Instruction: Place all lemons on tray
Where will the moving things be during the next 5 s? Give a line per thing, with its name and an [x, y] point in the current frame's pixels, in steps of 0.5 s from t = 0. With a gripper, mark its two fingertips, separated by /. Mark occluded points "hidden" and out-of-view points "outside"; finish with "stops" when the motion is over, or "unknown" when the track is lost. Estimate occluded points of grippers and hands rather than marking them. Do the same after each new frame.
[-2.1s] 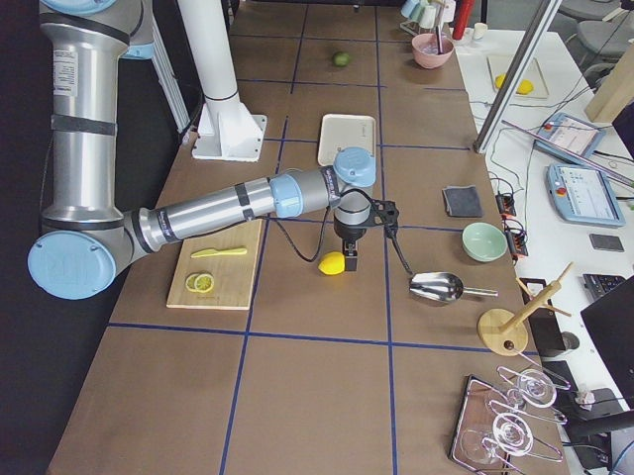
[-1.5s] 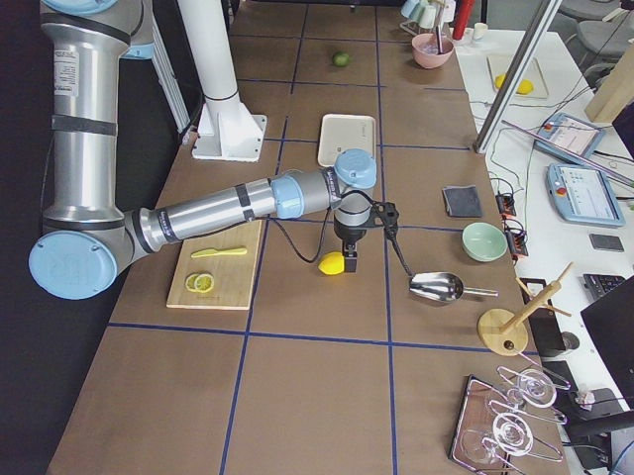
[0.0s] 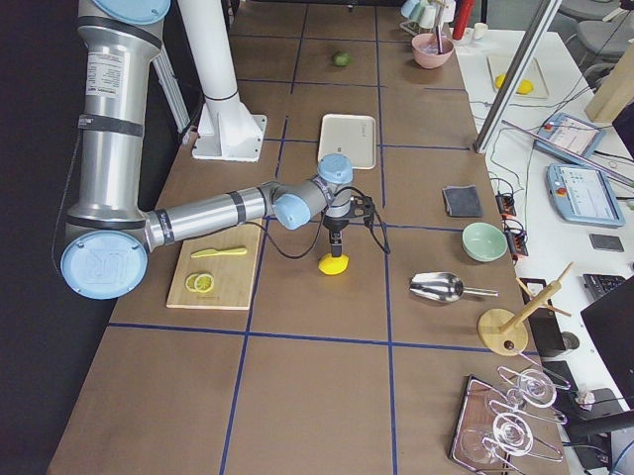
yellow lemon: [333, 263] [333, 263] [333, 263] [333, 263] [337, 232] [340, 200] [344, 171] [342, 163] [341, 154] stops
robot's left gripper: [354, 2]/[350, 10] [354, 3]/[350, 10] [354, 2]/[350, 10] [354, 2]/[350, 10] [354, 2]/[350, 10] [353, 3]/[349, 11] [353, 3]/[348, 11] [353, 3]/[348, 11] [354, 5]/[350, 12] [351, 23]/[349, 31] [344, 40]/[344, 49]
robot's right gripper: [335, 230]/[336, 255] [333, 240]/[335, 262] [332, 249]/[336, 270] [331, 253]/[336, 275] [328, 253]/[332, 270] [337, 204]/[340, 220] [343, 150]/[342, 165] [343, 141]/[339, 155] [341, 147]/[336, 160] [344, 135]/[337, 153] [348, 136]/[342, 155]

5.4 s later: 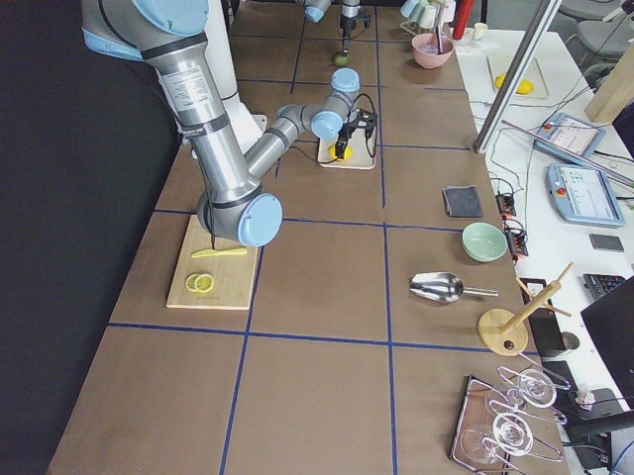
green lemon: [341, 59] [341, 59] [342, 59] [347, 70] hidden hidden hidden hidden hidden [345, 125] [345, 125]
robot's left gripper: [344, 49]/[344, 58] [342, 53]/[341, 62] [341, 56]/[341, 63] [350, 66]/[351, 71] [349, 100]/[350, 106] [349, 115]/[350, 122] [345, 120]/[346, 126] [347, 115]/[348, 124] [355, 95]/[357, 103] [359, 59]/[357, 68] [360, 23]/[354, 33]
robot's right gripper: [348, 139]/[341, 158] [348, 139]/[341, 158] [349, 138]/[342, 157] [353, 143]/[347, 164] [355, 154]/[349, 175] [355, 160]/[349, 180] [355, 162]/[348, 183] [356, 164]/[350, 184] [360, 172]/[355, 194] [358, 201]/[357, 226] [347, 238]/[349, 266]

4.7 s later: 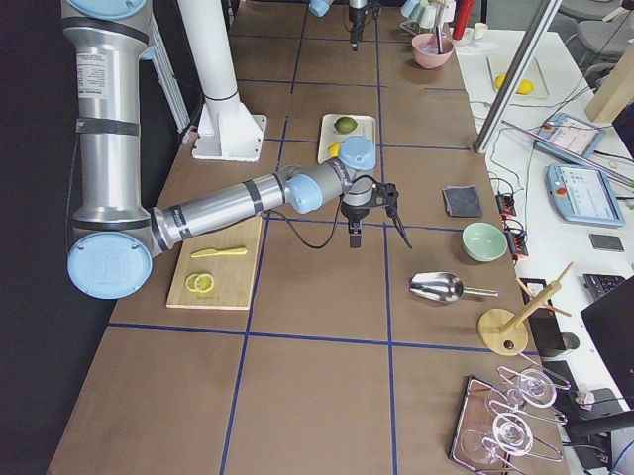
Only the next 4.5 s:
robot's left gripper: [359, 43]/[355, 52] [360, 9]/[353, 19] outside/[345, 8] outside/[341, 7] stops
robot's right gripper: [354, 217]/[355, 243] [342, 250]/[344, 279] [337, 257]/[340, 286] stops

